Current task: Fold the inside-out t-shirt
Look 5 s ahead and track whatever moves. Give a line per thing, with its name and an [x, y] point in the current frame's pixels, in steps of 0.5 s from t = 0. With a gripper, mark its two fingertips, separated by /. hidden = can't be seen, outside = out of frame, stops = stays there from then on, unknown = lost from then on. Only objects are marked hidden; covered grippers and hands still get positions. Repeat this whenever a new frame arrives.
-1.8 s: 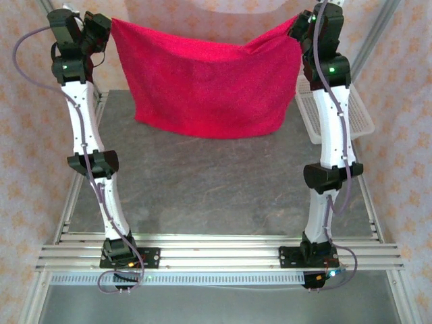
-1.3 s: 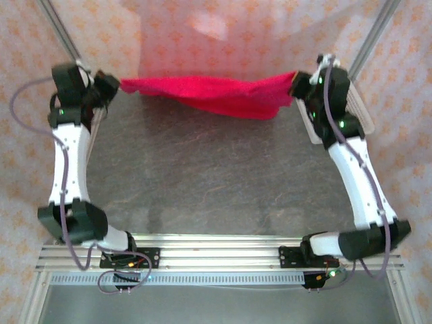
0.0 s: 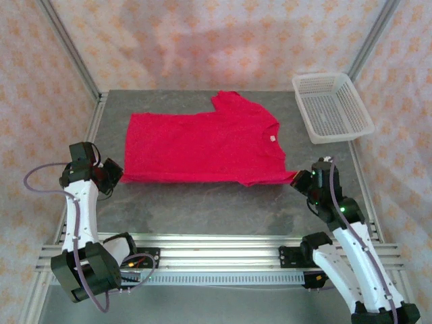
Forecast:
red t-shirt: [211, 145] [212, 157] [212, 157] [211, 154] [212, 146] [213, 144] stops
robot's left gripper: [119, 176]/[119, 175] [112, 183]/[120, 173] [132, 157]/[139, 149] [141, 142]/[146, 135] [144, 126]/[149, 118] [161, 129]/[169, 124] [175, 170]/[183, 167] [156, 173]/[163, 168] [157, 172]/[164, 168] [159, 174]/[165, 170] [161, 174]/[168, 170]
robot's right gripper: [299, 176]/[299, 176] [298, 183]/[309, 193] [270, 154]/[279, 163] [257, 130]/[263, 137] [265, 116]/[271, 123] [261, 125]/[268, 129] [248, 190]/[256, 190] [251, 195]/[258, 194] [256, 192]/[256, 192] [264, 167]/[264, 167] [261, 150]/[269, 149]

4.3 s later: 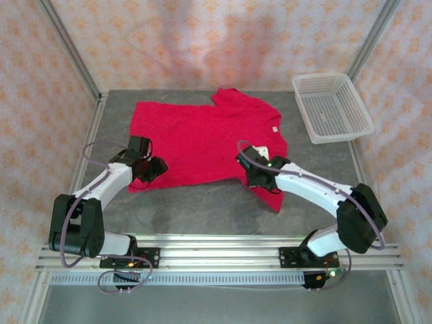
robot's left gripper: [158, 173]/[165, 169] [161, 175]/[167, 171] [157, 172]/[163, 168] [156, 170]/[161, 166] [155, 170]/[161, 166] [155, 170]/[160, 166] [153, 170]/[158, 166] [152, 165]/[157, 161] [152, 167]/[157, 163] [152, 162]/[157, 158] [151, 165]/[155, 161]
robot's right gripper: [261, 175]/[261, 175] [261, 154]/[266, 153] [260, 168]/[267, 170] [254, 172]/[263, 176] [258, 171]/[258, 171] [257, 169]/[257, 169] [240, 215]/[245, 216] [269, 182]/[279, 187] [268, 186]/[280, 191] [269, 195]/[269, 195] [267, 202]/[267, 202]

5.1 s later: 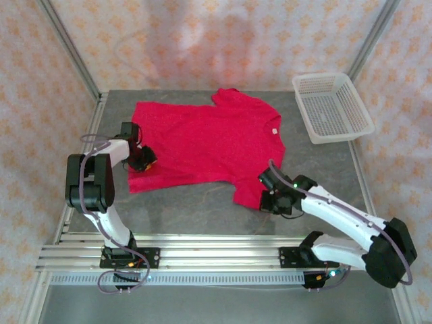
red t-shirt: [211, 144] [211, 148] [211, 152] [212, 153] [211, 143] [212, 151] [213, 159] [213, 158] [214, 156] stops
robot's left gripper: [150, 165]/[154, 162] [137, 167]/[142, 163] [149, 144]/[156, 140] [151, 149]/[157, 144] [145, 139]/[152, 133] [142, 153]/[149, 146] [138, 143]/[146, 135] [145, 124]/[152, 117] [146, 119]/[153, 113] [121, 138]/[129, 131] [128, 197]/[134, 191]
robot's right gripper: [268, 207]/[268, 207] [277, 223]/[277, 223] [259, 190]/[276, 194] [249, 145]/[261, 152] [254, 126]/[265, 135] [260, 141]/[271, 150] [261, 134]/[272, 143] [254, 116]/[264, 124] [257, 106]/[266, 114] [264, 118]/[277, 127] [278, 187]/[293, 194]

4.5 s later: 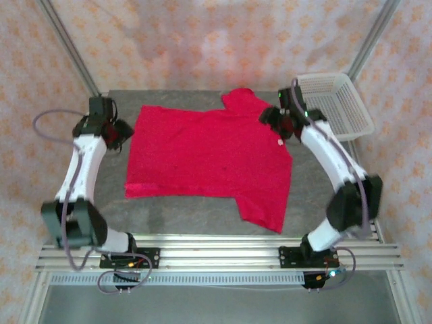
red t-shirt: [215, 154] [215, 154] [215, 154] [215, 154] [215, 154] [215, 153] [208, 142] [206, 141] [213, 159] [211, 163] [214, 165]
robot's left gripper: [121, 139]/[128, 132] [128, 197]/[134, 191] [124, 198]/[130, 192] [128, 198]/[130, 196] [128, 197]/[130, 195] [128, 192]/[128, 192] [112, 145]/[113, 145] [64, 96]/[64, 96] [61, 79]/[61, 79] [115, 102]/[115, 102] [142, 121]/[143, 120]
robot's right gripper: [264, 120]/[277, 129] [278, 187]/[293, 194] [281, 196]/[295, 203] [279, 214]/[288, 218] [275, 226]/[283, 230] [280, 226]/[280, 226] [278, 148]/[278, 148] [335, 99]/[335, 99] [385, 69]/[385, 69] [303, 74]/[303, 74] [270, 100]/[270, 100]

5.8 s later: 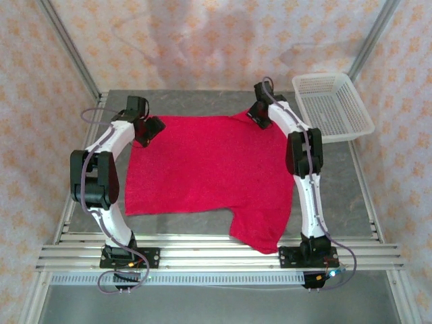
red t-shirt: [216, 166] [216, 166] [216, 166] [216, 165] [216, 162] [217, 161] [216, 151] [215, 141] stops
robot's left gripper: [149, 138]/[160, 128] [149, 142]/[159, 132] [149, 142]/[159, 132] [149, 141]/[159, 131] [150, 144]/[160, 135] [153, 143]/[163, 134] [152, 131]/[160, 122] [151, 122]/[161, 113] [130, 158]/[140, 148] [126, 189]/[134, 178] [125, 184]/[132, 173]
robot's right gripper: [251, 117]/[259, 124] [247, 117]/[254, 122] [249, 119]/[254, 123] [251, 112]/[251, 112] [235, 85]/[242, 96] [248, 110]/[260, 121] [252, 107]/[262, 118] [250, 98]/[260, 109] [266, 136]/[276, 144] [275, 200]/[282, 204] [272, 213]/[280, 219]

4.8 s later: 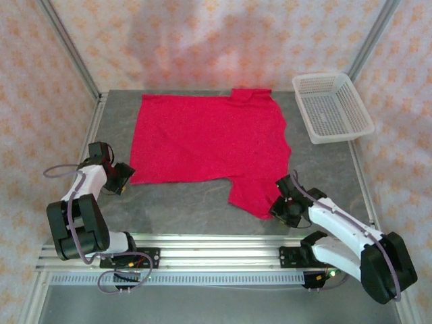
red t-shirt: [215, 141] [215, 141] [215, 141] [216, 142] [216, 143] [217, 144] [217, 144] [217, 146] [222, 160] [221, 160] [219, 153]
robot's left gripper: [124, 186]/[132, 175] [125, 184]/[132, 173] [128, 185]/[134, 174] [130, 187]/[131, 186] [128, 176]/[128, 176] [131, 194]/[137, 185] [133, 194]/[139, 186] [132, 187]/[132, 187] [128, 187]/[128, 187] [129, 181]/[130, 181] [128, 171]/[128, 170]
robot's right gripper: [273, 213]/[281, 219] [270, 208]/[278, 214] [269, 210]/[278, 216] [275, 213]/[275, 213] [281, 203]/[281, 203] [283, 206]/[283, 206] [282, 206]/[282, 206] [287, 207]/[287, 207] [297, 221]/[297, 221] [286, 189]/[286, 189] [284, 159]/[284, 159]

